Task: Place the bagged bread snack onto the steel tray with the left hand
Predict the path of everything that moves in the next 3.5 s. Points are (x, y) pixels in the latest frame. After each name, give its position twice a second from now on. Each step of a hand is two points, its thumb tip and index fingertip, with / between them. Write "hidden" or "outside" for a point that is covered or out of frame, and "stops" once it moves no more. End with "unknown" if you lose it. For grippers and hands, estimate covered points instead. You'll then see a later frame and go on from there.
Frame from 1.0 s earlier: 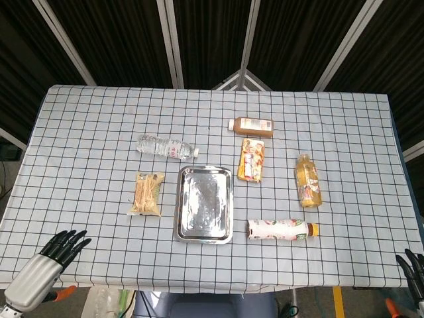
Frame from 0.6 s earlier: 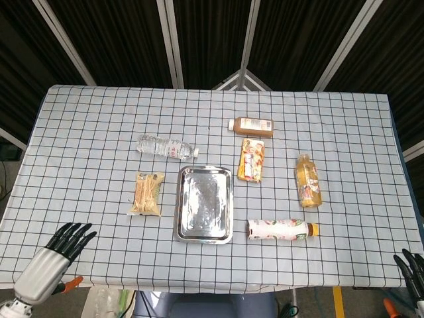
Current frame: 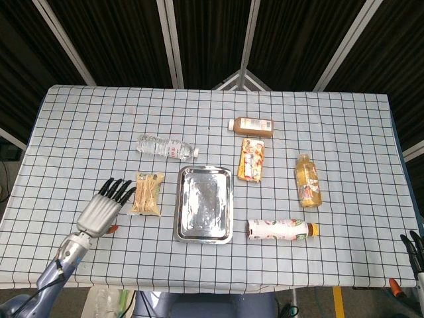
bagged bread snack: (147, 194) (151, 189) (151, 191) (150, 186) (180, 191) (209, 200) stops
left robot hand: (117, 227)/(136, 188) (136, 211)/(157, 174) (144, 201)/(156, 177) (142, 198)/(154, 171) (173, 200)/(188, 171) (204, 212)/(224, 177) (173, 231)/(195, 193) (83, 267)/(91, 219)
right robot hand: (391, 279)/(401, 235) (392, 272)/(403, 229) (392, 274)/(402, 230) (393, 276)/(404, 232) (395, 276)/(406, 231) (403, 276)/(417, 232) (398, 280)/(411, 235) (388, 285)/(398, 240)

